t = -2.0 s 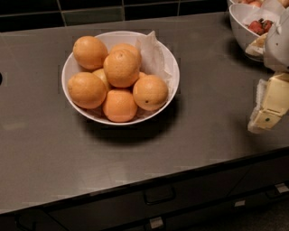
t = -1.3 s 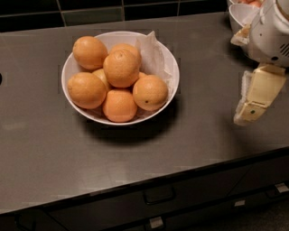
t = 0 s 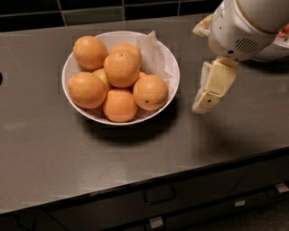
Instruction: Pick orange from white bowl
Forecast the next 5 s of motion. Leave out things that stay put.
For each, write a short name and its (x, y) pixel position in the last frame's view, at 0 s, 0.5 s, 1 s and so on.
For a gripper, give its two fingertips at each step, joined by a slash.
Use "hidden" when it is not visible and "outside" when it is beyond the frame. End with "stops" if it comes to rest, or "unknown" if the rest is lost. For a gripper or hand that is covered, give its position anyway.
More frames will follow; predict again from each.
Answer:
robot gripper: (196, 110)/(194, 32) (184, 109)/(185, 39) (180, 110)/(182, 42) (171, 112)/(174, 47) (154, 112)/(161, 59) (144, 112)/(152, 63) (140, 109)/(149, 68) (140, 109)/(150, 69) (140, 109)/(152, 69) (138, 110)/(150, 72) (137, 111)/(149, 74)

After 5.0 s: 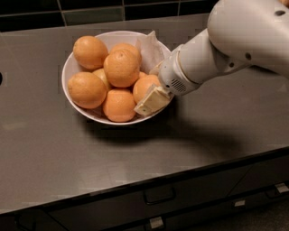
orange: (150, 92) (150, 92) (150, 92) (149, 91) (143, 86) (151, 93) stops
robot gripper: (137, 111)/(149, 74) (137, 111)/(148, 76) (138, 110)/(148, 77) (136, 108)/(146, 74) (131, 104)/(140, 67) (129, 80)/(131, 73) (129, 71)/(130, 67) (128, 76)/(131, 62) (127, 88)/(136, 48) (129, 99)/(143, 32) (136, 99)/(149, 36)

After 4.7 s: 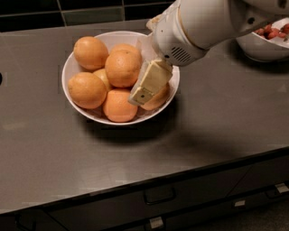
robot gripper: (131, 102)/(147, 25) (138, 98)/(150, 42) (140, 99)/(151, 51) (140, 102)/(151, 58) (140, 106)/(151, 65) (141, 108)/(150, 68) (142, 108)/(150, 71) (142, 106)/(150, 72) (142, 106)/(150, 72) (141, 106)/(149, 71) (139, 109)/(145, 72)

